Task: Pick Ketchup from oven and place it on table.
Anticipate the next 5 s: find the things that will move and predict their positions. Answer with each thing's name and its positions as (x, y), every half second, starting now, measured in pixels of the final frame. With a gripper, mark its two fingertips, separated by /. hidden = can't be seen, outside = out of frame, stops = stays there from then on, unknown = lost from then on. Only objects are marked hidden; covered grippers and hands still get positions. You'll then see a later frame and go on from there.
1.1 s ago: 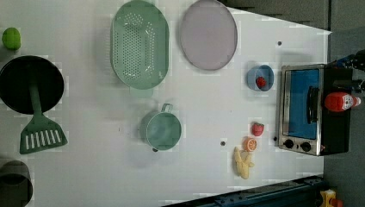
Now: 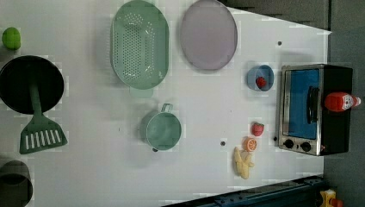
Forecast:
red ketchup bottle: (342, 102) (342, 102) (342, 102) (343, 102) (344, 101) hidden hidden hidden (308, 89) (266, 100) (250, 104)
black robot gripper: outside (361, 83)/(358, 119) (355, 85)/(353, 118) (347, 89)/(346, 114) (341, 91)/(338, 112) outside outside outside (292, 79)/(303, 98) (252, 93)/(265, 109) (239, 97)/(251, 113)

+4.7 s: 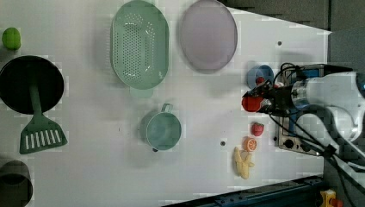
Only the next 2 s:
red ketchup bottle: (258, 102) (245, 106) (240, 110) stops
black robot gripper: (244, 95)/(255, 112) (235, 98)/(248, 115) (234, 97)/(248, 115) (266, 81)/(280, 103) (348, 70)/(356, 103)

